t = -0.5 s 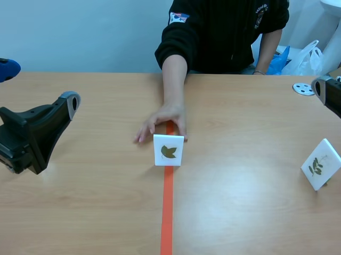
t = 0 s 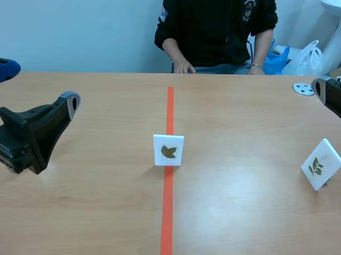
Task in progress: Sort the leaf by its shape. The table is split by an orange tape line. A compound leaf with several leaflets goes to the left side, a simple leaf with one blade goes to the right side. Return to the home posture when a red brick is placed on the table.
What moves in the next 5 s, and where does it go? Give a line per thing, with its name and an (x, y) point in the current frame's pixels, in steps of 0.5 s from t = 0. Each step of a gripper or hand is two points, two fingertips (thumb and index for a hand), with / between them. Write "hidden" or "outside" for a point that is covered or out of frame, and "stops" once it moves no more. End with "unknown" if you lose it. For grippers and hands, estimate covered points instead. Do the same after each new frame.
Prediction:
white card with a single lobed leaf: (168, 150) (168, 150) (168, 150) (168, 150) (168, 150) (168, 150) (169, 151) (169, 151) (135, 132) (96, 132) (70, 141)
robot's left gripper: (12, 66)/(67, 91) (27, 98)/(72, 123) (88, 141)/(116, 171) (125, 136)/(148, 164) (150, 132)/(172, 158) (161, 141)/(179, 171) (166, 146)/(173, 157) (169, 151)/(170, 152) (154, 135)/(155, 136) (96, 130)/(97, 131) (61, 137)/(62, 138)

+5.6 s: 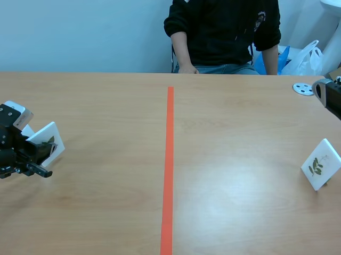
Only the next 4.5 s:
white card with a single lobed leaf: (46, 145) (43, 153) (41, 160) (38, 158) stops
red and green toy brick flower: hidden hidden (291, 75) (276, 72) (256, 69) (246, 73) (232, 73) (198, 108) (171, 157) (171, 158)
hand on the left: (198, 73)/(192, 79) (199, 73)/(193, 79) (196, 73)/(190, 79) (202, 70)/(200, 77) (242, 61)/(246, 71) (246, 72)/(245, 76) (235, 69)/(238, 74) (204, 103)/(191, 98) (202, 147)/(160, 136) (212, 116)/(168, 129)
hand on the right: outside outside (286, 74)/(297, 73) (273, 69)/(282, 72) (256, 64)/(265, 70) (245, 71)/(254, 76) (256, 77)/(261, 82) outside outside outside
robot's left gripper: (49, 144)/(50, 144) (47, 155)/(48, 155) (42, 158)/(50, 162) (30, 153)/(62, 168) (1, 105)/(42, 129) (12, 73)/(64, 106) (14, 75)/(68, 105) (13, 72)/(67, 101) stops

